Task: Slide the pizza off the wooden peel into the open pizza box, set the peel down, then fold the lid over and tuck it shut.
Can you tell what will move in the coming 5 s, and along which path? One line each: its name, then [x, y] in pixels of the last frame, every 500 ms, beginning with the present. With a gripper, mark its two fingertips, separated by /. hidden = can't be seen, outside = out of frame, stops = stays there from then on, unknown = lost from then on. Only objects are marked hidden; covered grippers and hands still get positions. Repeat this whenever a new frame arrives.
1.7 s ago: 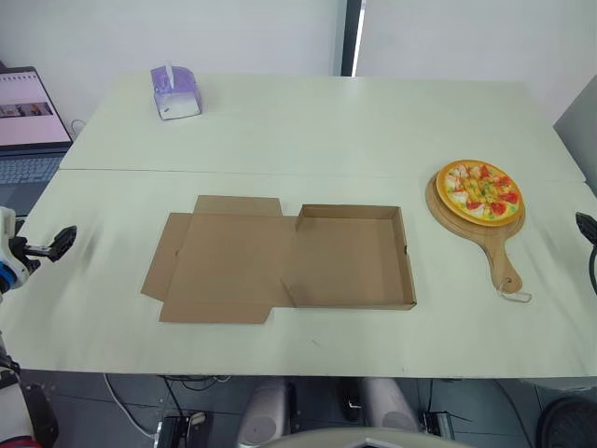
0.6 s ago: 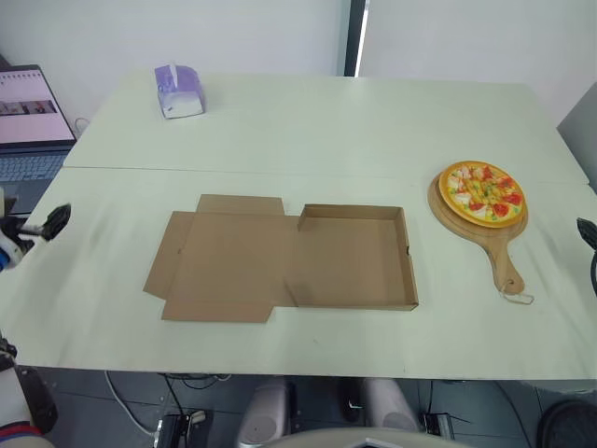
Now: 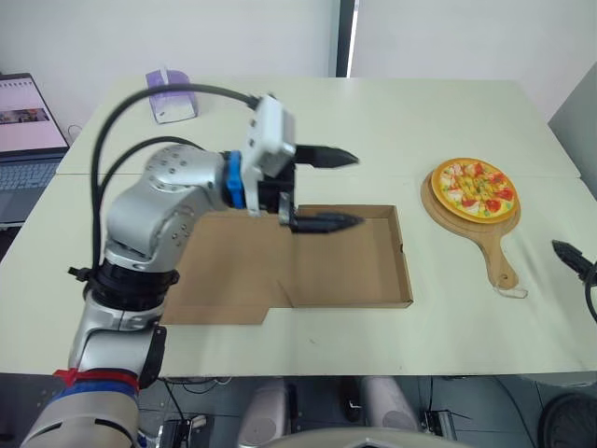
toy pizza: [479, 192] [479, 192] [477, 191] [472, 189] [447, 179] [409, 164] [372, 150] [354, 171] [351, 217] [350, 254] [355, 256]
wooden pizza peel: [479, 216] [479, 216] [477, 215] [473, 213] [450, 201] [416, 183] [381, 166] [368, 161] [368, 165] [370, 169] [390, 160]
left gripper: [359, 161]/[365, 220] [374, 165]/[380, 227] [383, 167]/[389, 231] [381, 165]/[388, 229] [362, 158]/[370, 221] [332, 149]/[342, 208] [301, 139]/[314, 195] [278, 139]/[292, 192] [259, 146]/[272, 196] [243, 150]/[257, 199] [244, 145]/[258, 196]
right gripper: [552, 240]/[554, 246] [511, 246]/[506, 252] [487, 249]/[477, 253] [488, 245]/[479, 249] [476, 231]/[466, 238] [455, 209]/[444, 221] [434, 188]/[421, 205] [426, 181]/[413, 201] [427, 184]/[415, 204] [429, 186]/[419, 207] [448, 181]/[436, 201]

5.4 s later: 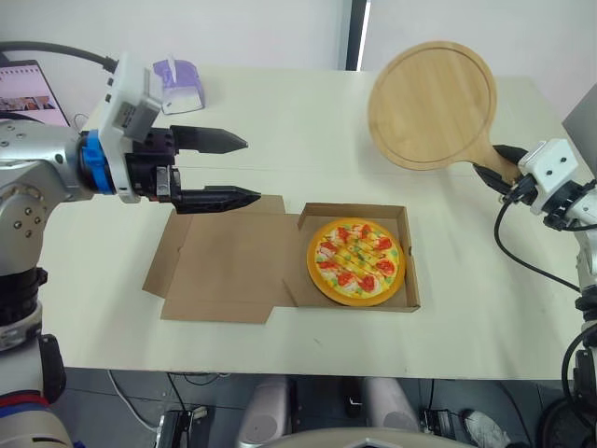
wooden pizza peel: [437, 111] [506, 208] [524, 239] [528, 245] stops
cardboard pizza box: [279, 259] [279, 259] [279, 259] [279, 259] [279, 259] [279, 259] [279, 259] [278, 259] [273, 255] [270, 236] [277, 215]
left gripper: [248, 145]/[261, 195] [319, 134]/[326, 194] [340, 131]/[344, 192] [287, 208]/[287, 251] [215, 306]/[212, 326] [193, 314]/[190, 328] [184, 298]/[182, 313] [180, 295]/[178, 308] [177, 292]/[176, 299] [174, 254]/[173, 260] [178, 209]/[177, 214]
right gripper: [492, 146]/[473, 165] [544, 245]/[527, 250] [548, 271]/[539, 273] [450, 236]/[443, 256] [326, 186]/[319, 229] [295, 174]/[288, 223] [286, 170]/[279, 222] [283, 169]/[276, 222] [301, 170]/[294, 216] [370, 176]/[366, 192] [403, 212]/[402, 221]

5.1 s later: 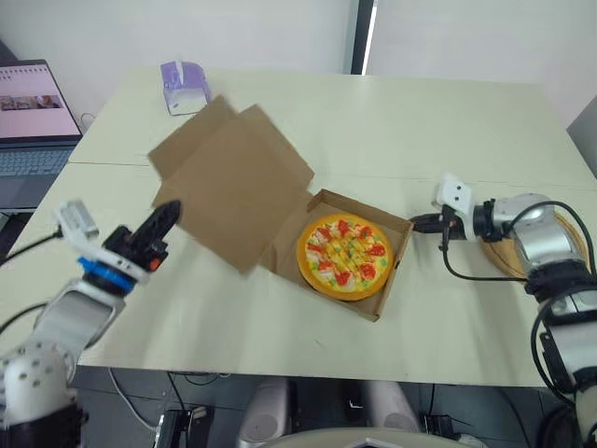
toy pizza: [344, 256] [338, 253] [331, 251] [325, 248] [325, 248] [325, 248] [325, 248] [325, 248] [325, 244] [325, 239] [323, 239]
cardboard pizza box: [278, 211] [297, 199] [317, 187] [336, 175] [335, 176] [333, 178] [332, 179] [333, 179] [335, 173] [336, 167] [333, 172]
left gripper: [179, 200]/[178, 205] [212, 168]/[211, 174] [246, 137]/[244, 142] [279, 105]/[277, 110] [272, 106]/[279, 113] [265, 107]/[281, 115] [257, 108]/[283, 118] [267, 114]/[278, 119] [279, 105]/[282, 108] [283, 98]/[286, 100] [274, 108]/[277, 111]
right gripper: [409, 219]/[409, 227] [420, 186]/[407, 199] [431, 153]/[405, 172] [441, 119]/[403, 145] [427, 119]/[400, 137] [413, 119]/[398, 130] [398, 119]/[396, 122] [398, 119]/[396, 122] [400, 112]/[397, 115] [400, 106]/[397, 109] [396, 112]/[393, 115]

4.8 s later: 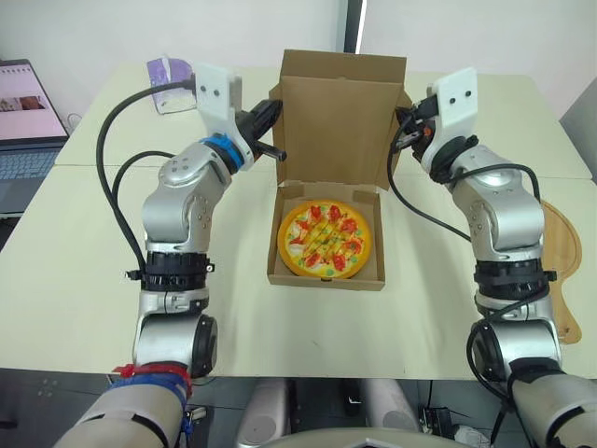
toy pizza: [324, 239] [322, 240] [320, 241] [319, 242] [314, 244] stops
cardboard pizza box: [335, 167] [329, 178] [327, 183] [326, 188] [318, 189] [312, 190] [310, 204] [311, 211] [309, 206] [309, 203] [310, 199]
left gripper: [279, 100]/[282, 103] [267, 121]/[271, 123] [265, 127]/[269, 129] [264, 133]/[268, 135] [253, 133]/[257, 135] [243, 134]/[247, 136] [239, 154]/[243, 156] [240, 163]/[244, 165] stops
right gripper: [398, 106]/[396, 109] [394, 121]/[390, 124] [391, 125]/[388, 127] [389, 128]/[385, 131] [380, 128]/[376, 131] [373, 129]/[369, 132] [368, 149]/[365, 152] [369, 156]/[366, 159] [366, 146]/[362, 149] [365, 138]/[361, 140] [365, 130]/[361, 133]

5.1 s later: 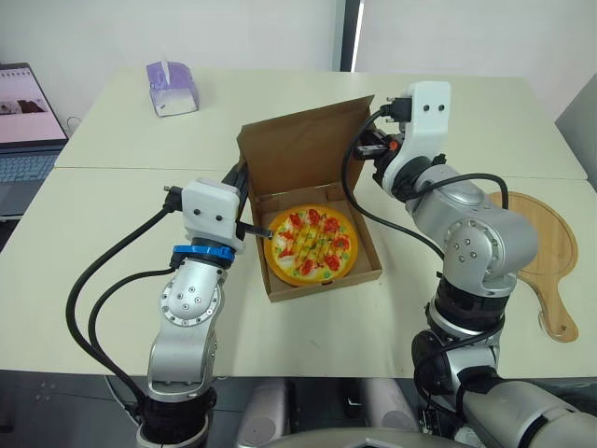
cardboard pizza box: [311, 199] [310, 203] [312, 217] [312, 222] [308, 223] [306, 223] [306, 223] [307, 221] [306, 219] [307, 224] [311, 232]
left gripper: [243, 161]/[247, 163] [240, 162]/[244, 164] [242, 170]/[246, 172] [241, 175]/[245, 176] [226, 177]/[263, 195] [219, 177]/[256, 192] [232, 182]/[237, 183] [232, 184]/[237, 186] [231, 186]/[236, 188] [231, 190]/[236, 192] [234, 196]/[239, 198]
right gripper: [365, 129]/[361, 132] [366, 136]/[363, 139] [368, 162]/[364, 165] [368, 169]/[364, 172] [364, 169]/[360, 172] [362, 170]/[358, 173] [358, 172]/[351, 175] [372, 189]/[349, 206] [406, 164]/[388, 179] [397, 145]/[391, 152] [359, 152]/[356, 156]

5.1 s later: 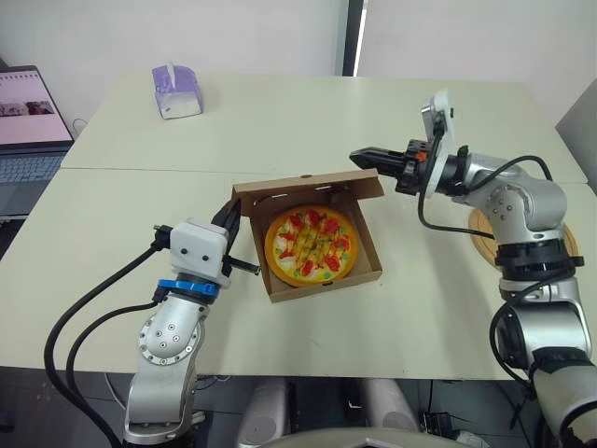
cardboard pizza box: [312, 233] [314, 241] stops
left gripper: [235, 197]/[240, 200] [228, 207]/[257, 222] [208, 228]/[228, 241] [209, 238]/[222, 248] [243, 232]/[250, 239] [277, 226]/[278, 230] [276, 237]/[277, 240] [276, 239]/[276, 243] [278, 240]/[279, 243] [282, 238]/[283, 241] [284, 234]/[285, 237]
right gripper: [351, 153]/[349, 157] [353, 168]/[351, 173] [353, 179]/[351, 183] [354, 190]/[352, 194] [356, 204]/[355, 208] [359, 218]/[358, 222] [362, 225]/[364, 251] [362, 224]/[367, 272] [358, 219]/[360, 267] [356, 216]/[355, 264] [354, 214]/[353, 261]

